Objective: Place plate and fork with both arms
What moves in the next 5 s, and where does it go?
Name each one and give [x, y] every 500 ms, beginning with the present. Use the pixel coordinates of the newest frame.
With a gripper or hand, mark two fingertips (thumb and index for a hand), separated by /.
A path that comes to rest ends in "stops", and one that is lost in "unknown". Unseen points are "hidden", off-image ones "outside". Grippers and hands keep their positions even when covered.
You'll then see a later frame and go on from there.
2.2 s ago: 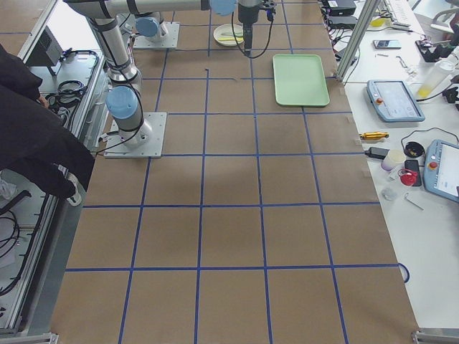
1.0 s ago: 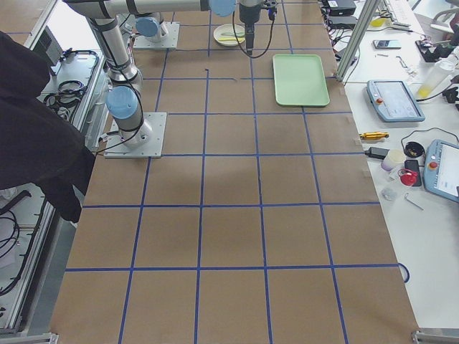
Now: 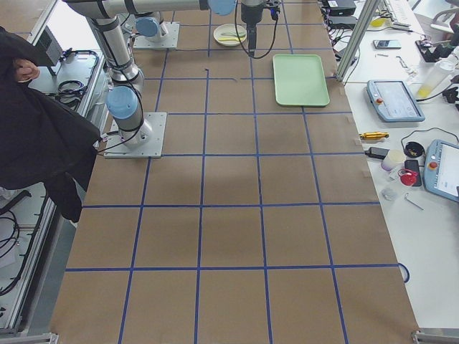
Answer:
white round plate: [230, 34] [230, 34] [230, 34] [230, 34] [230, 34] [235, 34] [242, 33] [250, 33] [267, 44] [284, 54] [293, 63]
yellow plastic fork: [231, 39] [231, 39] [231, 39] [231, 39] [231, 39] [235, 38] [243, 38] [251, 38] [268, 49] [286, 60] [294, 69]
pale green spoon: [233, 33] [233, 33] [233, 33] [233, 33] [233, 33] [237, 32] [245, 32] [253, 32] [271, 42] [288, 52] [297, 62]
human hand: [33, 66]/[39, 72] [36, 67]/[42, 74] [38, 68]/[43, 75] [39, 69]/[45, 76] [40, 69]/[46, 77] [42, 70]/[47, 77] [44, 70]/[49, 78] [45, 71]/[50, 78] stops
robot's left gripper: outside outside outside/[243, 1] [235, 13]/[234, 20] [229, 21]/[229, 27] [230, 23]/[230, 24] [234, 22]/[234, 22] [246, 22]/[246, 22] [266, 29]/[266, 29] [284, 42]/[284, 42] [293, 56]/[293, 56]

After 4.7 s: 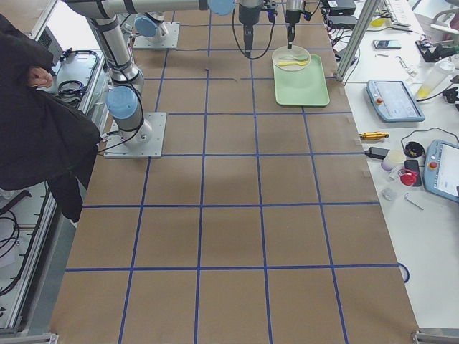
white round plate: [291, 58] [294, 67] [297, 75] stops
yellow plastic fork: [293, 64] [295, 72] [298, 80] stops
pale green spoon: [295, 57] [298, 65] [301, 72] stops
robot's left gripper: [289, 47]/[289, 48] [293, 60]/[294, 60] [294, 63]/[294, 63] [292, 56]/[294, 60] [276, 32]/[278, 40] [256, 5]/[257, 14] outside outside outside outside outside
robot's right gripper: [247, 43]/[247, 57] [246, 43]/[247, 57] [246, 43]/[247, 57] [246, 43]/[247, 57] [246, 43]/[247, 57] [246, 43]/[247, 57] [246, 43]/[247, 57] [247, 43]/[248, 57] [263, 52]/[265, 65] [289, 62]/[291, 74] [299, 67]/[300, 79]

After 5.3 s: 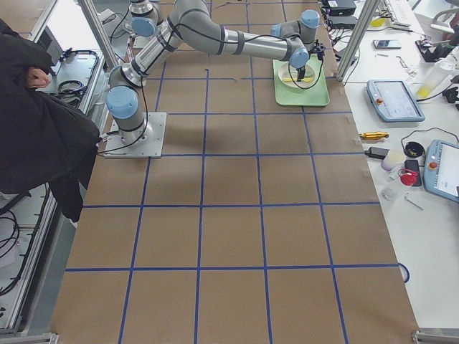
yellow plastic fork: [298, 80] [298, 80] [298, 80] [298, 79] [299, 75] [298, 79] [297, 86] [296, 91] stops
robot's right gripper: [297, 70]/[298, 81] [291, 74]/[292, 82] [290, 76]/[291, 83] [290, 79]/[290, 81] [292, 76]/[292, 79] [294, 76]/[295, 79] [291, 88]/[291, 91] [289, 91]/[290, 96] [290, 83]/[293, 96] [283, 72]/[287, 85] [264, 49]/[266, 63]

